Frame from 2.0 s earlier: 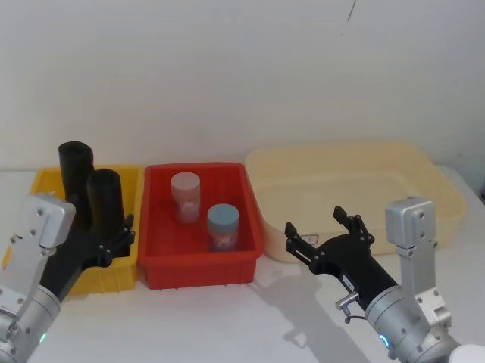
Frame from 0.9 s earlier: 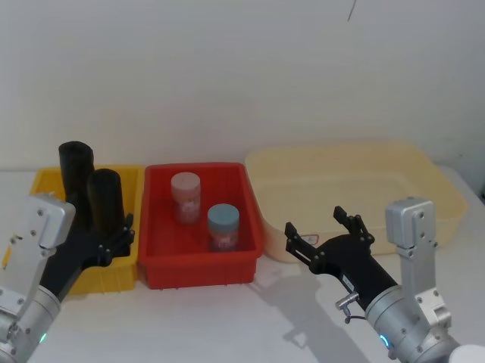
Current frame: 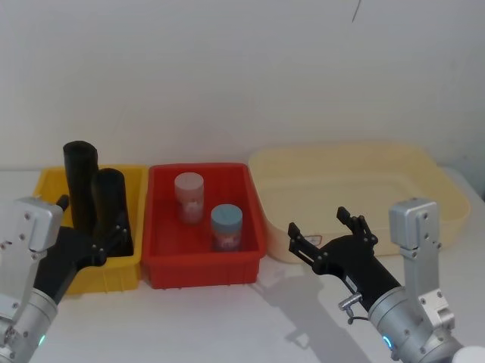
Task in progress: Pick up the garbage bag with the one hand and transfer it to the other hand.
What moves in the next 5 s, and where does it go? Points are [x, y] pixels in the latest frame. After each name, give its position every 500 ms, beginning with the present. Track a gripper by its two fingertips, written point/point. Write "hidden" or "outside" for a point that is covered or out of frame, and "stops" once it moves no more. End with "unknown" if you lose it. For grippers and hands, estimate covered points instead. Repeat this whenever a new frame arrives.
black garbage bag roll: [110, 215] [110, 215] [110, 215] [110, 215] [111, 209] [121, 167] [171, 136] [243, 144] [272, 161] [275, 169] [276, 171]
robot's left gripper: [69, 195]/[123, 214] [76, 190]/[128, 207] [85, 182]/[135, 199] [98, 177]/[140, 192] [110, 169]/[135, 177] [124, 126]/[145, 134] [177, 92]/[196, 103] [255, 99]/[272, 111] [286, 115]/[302, 126] [287, 123]/[304, 133] [288, 125]/[305, 135]

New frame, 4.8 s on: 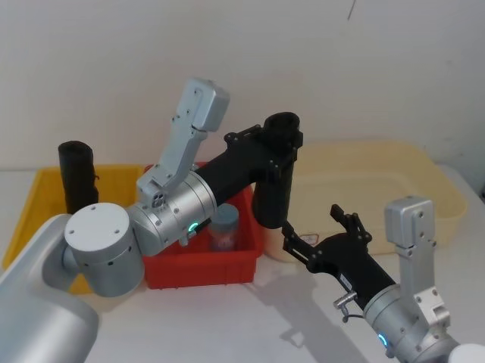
black garbage bag roll: [276, 170] [277, 172] [279, 172] [279, 172] [279, 172] [279, 172] [289, 166] [302, 159] [350, 146] [371, 156] [370, 182]
robot's left gripper: [288, 124]/[304, 134] [288, 125]/[305, 135] [288, 126]/[305, 136] [288, 126]/[305, 136] [288, 126]/[305, 136] [288, 125]/[305, 136] [282, 121]/[313, 140] [275, 118]/[319, 144] stops
robot's right gripper: [286, 222]/[333, 205] [272, 214]/[319, 197] [260, 208]/[306, 191] [249, 202]/[295, 184] [242, 194]/[285, 177] [249, 186]/[274, 176] [252, 183]/[277, 173] [270, 173]/[295, 165] [320, 157]/[345, 152] [374, 142]/[407, 140] [383, 133]/[432, 127]

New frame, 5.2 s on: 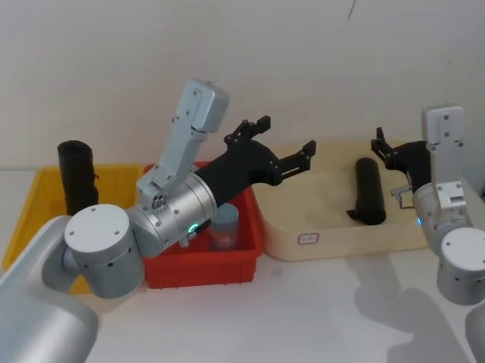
robot's left gripper: [275, 118]/[318, 144] [252, 112]/[297, 141] [182, 109]/[233, 140] [92, 121]/[152, 151] [66, 134]/[128, 160] [59, 138]/[122, 164] stops
robot's right gripper: [381, 127]/[431, 118] [353, 129]/[403, 111] [303, 158]/[348, 134] [258, 189]/[301, 166] [227, 207]/[269, 184] [214, 210]/[255, 184] [206, 220]/[246, 192] [204, 225]/[244, 199] [200, 223]/[240, 199] [200, 220]/[240, 197] [200, 219]/[239, 197]

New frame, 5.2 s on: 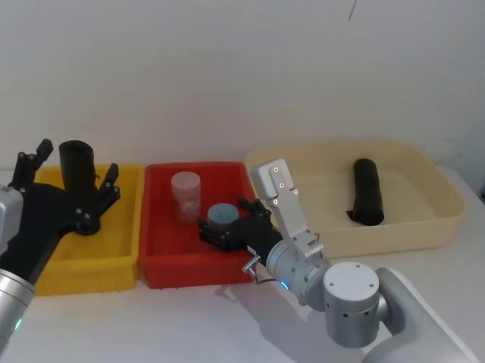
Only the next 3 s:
small jar with blue lid: [224, 227] [225, 226] [225, 208] [242, 161] [281, 143] [297, 190] [298, 212]
robot's right gripper: [200, 218]/[239, 197] [208, 212]/[235, 199] [209, 197]/[236, 184] [225, 138]/[254, 129] [272, 114]/[301, 107] [296, 145]/[325, 135] [304, 160]/[346, 146]

